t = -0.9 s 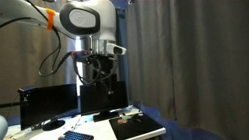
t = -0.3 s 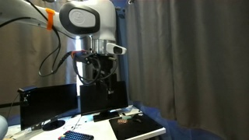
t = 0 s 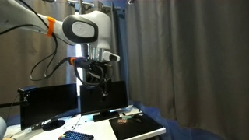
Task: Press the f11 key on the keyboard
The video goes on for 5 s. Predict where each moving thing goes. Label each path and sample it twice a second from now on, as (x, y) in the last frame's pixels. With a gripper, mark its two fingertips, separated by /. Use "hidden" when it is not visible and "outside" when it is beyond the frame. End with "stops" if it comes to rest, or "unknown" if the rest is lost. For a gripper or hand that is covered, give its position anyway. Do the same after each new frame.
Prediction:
gripper: (104, 101)/(92, 95) (80, 110)/(68, 106) (72, 117)/(58, 115) (72, 117)/(58, 115) (75, 116)/(62, 114) (78, 121)/(68, 119) (80, 123)/(70, 121) (81, 124)/(71, 123) (85, 127)/(75, 127) (86, 128)/(81, 128) (86, 130)/(86, 130)

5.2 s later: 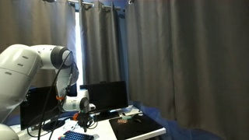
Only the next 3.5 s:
gripper: (86, 131)/(86, 131) (87, 132)/(87, 132) (88, 133)/(88, 133) (88, 133)/(88, 133) (88, 133)/(88, 133) (90, 130)/(89, 130) (90, 127)/(83, 127) (90, 121)/(79, 121)

